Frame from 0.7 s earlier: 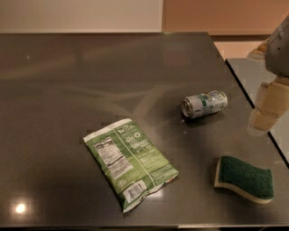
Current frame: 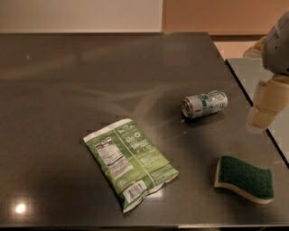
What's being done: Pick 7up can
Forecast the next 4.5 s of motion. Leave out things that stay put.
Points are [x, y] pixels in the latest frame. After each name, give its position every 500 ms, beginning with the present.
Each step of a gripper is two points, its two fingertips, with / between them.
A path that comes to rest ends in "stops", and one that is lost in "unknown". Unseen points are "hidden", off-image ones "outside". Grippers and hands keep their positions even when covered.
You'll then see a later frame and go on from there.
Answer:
silver and green 7up can: [205, 105] [205, 105] [205, 105] [205, 105] [205, 105] [205, 105] [204, 104] [204, 100] [202, 85] [197, 65]
robot gripper: [244, 55]/[254, 130] [231, 59]/[245, 126] [217, 63]/[236, 122] [206, 68]/[229, 120] [201, 76]/[224, 123] [196, 85]/[219, 125] [196, 91]/[212, 121] [195, 91]/[206, 113] [193, 76]/[204, 98] [188, 55]/[200, 79]

